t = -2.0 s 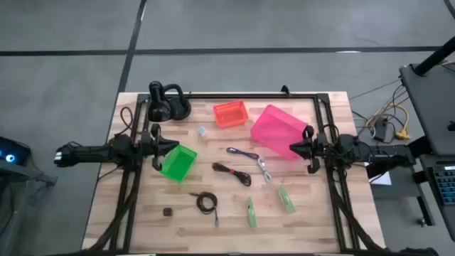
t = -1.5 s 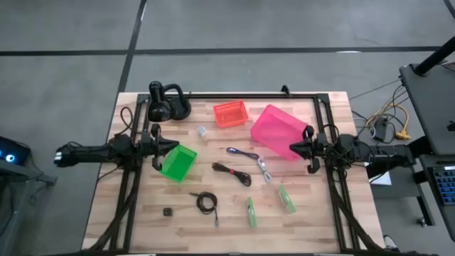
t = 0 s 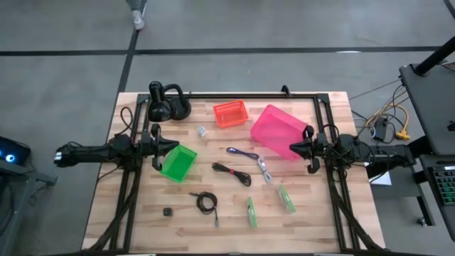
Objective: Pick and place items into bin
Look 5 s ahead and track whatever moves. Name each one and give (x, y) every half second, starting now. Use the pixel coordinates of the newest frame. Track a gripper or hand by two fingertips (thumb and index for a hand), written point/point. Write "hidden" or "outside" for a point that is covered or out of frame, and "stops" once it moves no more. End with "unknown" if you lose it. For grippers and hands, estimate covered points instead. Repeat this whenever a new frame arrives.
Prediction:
passerby's right hand: outside outside outside outside (315, 9)/(310, 11) (352, 16)/(346, 19) outside outside outside outside outside
robot's left gripper: (179, 144)/(179, 144) (179, 144)/(179, 144) (179, 144)/(179, 144) (179, 144)/(179, 144) (179, 144)/(179, 144) (179, 144)/(179, 144) (179, 144)/(179, 144) (179, 144)/(179, 144) (178, 142)/(178, 142) (175, 132)/(175, 132) (176, 129)/(178, 136)
robot's right gripper: (288, 147)/(288, 147) (288, 147)/(288, 147) (288, 147)/(288, 147) (288, 147)/(288, 147) (288, 147)/(288, 147) (288, 147)/(288, 147) (288, 147)/(288, 147) (288, 147)/(288, 147) (289, 145)/(289, 145) (293, 131)/(295, 127) (294, 137)/(295, 128)

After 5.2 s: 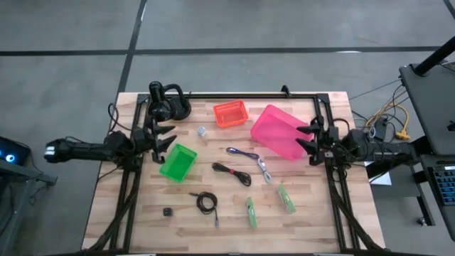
robot's right gripper: (295, 138)/(295, 129) (280, 139)/(281, 129) (270, 141)/(273, 133) (273, 151)/(279, 145) (277, 180)/(284, 174) (279, 191)/(286, 185) (279, 193)/(287, 186) (280, 194)/(287, 188) (279, 193)/(287, 188) (280, 195)/(288, 189) (282, 198)/(289, 192)

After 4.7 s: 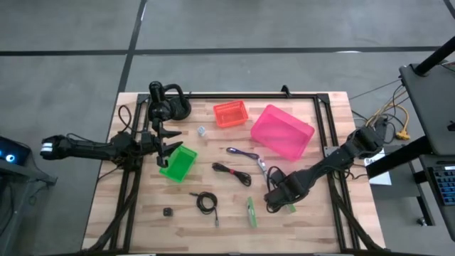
green packaged utility knife: (287, 199) (287, 199) (288, 198) (287, 196) (277, 174) (262, 139) (245, 120) (234, 110) (232, 109) stops
robot's right gripper: (280, 197)/(287, 191) (283, 198)/(289, 193) (283, 197)/(285, 195) (281, 194)/(281, 194) (275, 173)/(275, 172) (263, 138)/(264, 137) (247, 114)/(248, 113) (234, 108)/(234, 107) (231, 107)/(231, 105) stops

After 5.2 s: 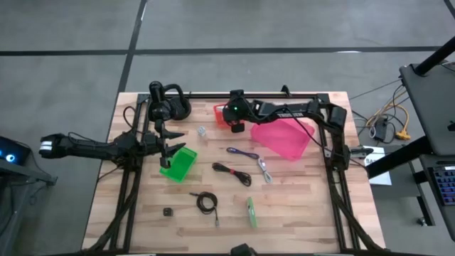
robot's right gripper: (228, 109)/(228, 108) (228, 109)/(228, 107) (230, 109)/(230, 107) (230, 109)/(230, 107) (230, 111)/(230, 105) (230, 105)/(230, 98) (226, 110)/(229, 102) (228, 152)/(230, 144) (237, 186)/(241, 180) (245, 203)/(251, 198) (247, 212)/(255, 207)

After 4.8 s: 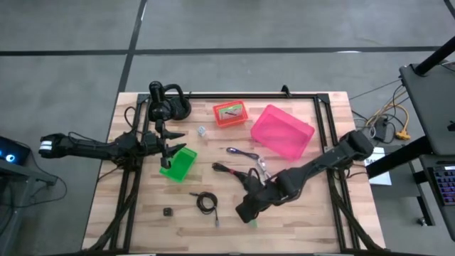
green packaged utility knife: (251, 213) (251, 213) (251, 213) (251, 213) (251, 213) (252, 213) (254, 214) hidden hidden hidden (229, 112)
hand on the left: outside outside outside (16, 181)/(23, 187) (44, 93)/(53, 100) outside outside outside outside outside outside
robot's right gripper: (246, 210)/(252, 205) (247, 215)/(254, 210) (250, 213)/(257, 208) (250, 213)/(257, 208) (249, 214)/(257, 208) (250, 217)/(257, 211) (253, 217)/(255, 215) (249, 208)/(249, 208) (238, 160)/(239, 159) (236, 117)/(236, 116) (233, 110)/(233, 109)

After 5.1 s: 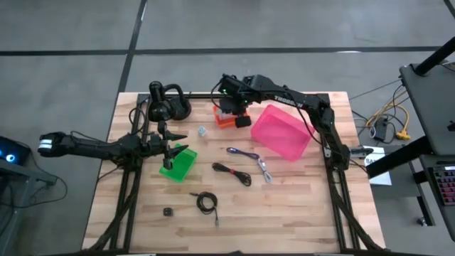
robot's right gripper: (233, 111)/(232, 110) (234, 113)/(233, 113) (232, 114)/(232, 113) (235, 112)/(235, 111) (235, 113)/(235, 111) (234, 113)/(234, 109) (229, 106)/(228, 100) (234, 116)/(233, 110) (240, 141)/(239, 135) (240, 148)/(240, 143) (239, 153)/(239, 145)

